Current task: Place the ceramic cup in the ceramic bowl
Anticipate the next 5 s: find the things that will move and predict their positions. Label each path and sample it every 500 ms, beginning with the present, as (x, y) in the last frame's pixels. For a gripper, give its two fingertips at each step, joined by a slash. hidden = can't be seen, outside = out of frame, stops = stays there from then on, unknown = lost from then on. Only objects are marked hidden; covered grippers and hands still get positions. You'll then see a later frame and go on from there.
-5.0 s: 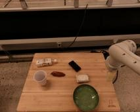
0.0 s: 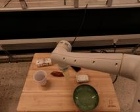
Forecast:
robot's right gripper: (68, 79)/(61, 65) (62, 82)/(54, 68) (55, 85)/(47, 72) (53, 89)/(44, 77) (54, 90)/(44, 78) (54, 90)/(45, 78) (55, 90)/(45, 78) (55, 89)/(46, 79) (55, 88)/(48, 79) (53, 87)/(48, 82) (50, 85)/(49, 84)

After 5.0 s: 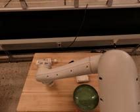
pale translucent cup: (41, 78) (42, 78) (43, 79) (45, 79) (46, 80) (48, 80) (49, 81) (50, 81) (52, 82) (53, 82) (54, 83)
robot's right gripper: (50, 85)/(49, 84) (50, 86)/(49, 85) (49, 86)/(48, 85) (49, 86)/(48, 85) (49, 87)/(48, 85) (50, 87)/(49, 86) (52, 88)/(51, 87) (56, 89)/(55, 88) (57, 90)/(56, 89) (57, 91)/(56, 89) (58, 93)/(55, 87)

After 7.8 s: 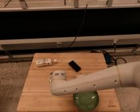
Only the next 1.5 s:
robot's right gripper: (60, 96)/(51, 82) (63, 92)/(54, 79) (62, 92)/(55, 83) (56, 85)/(54, 84)

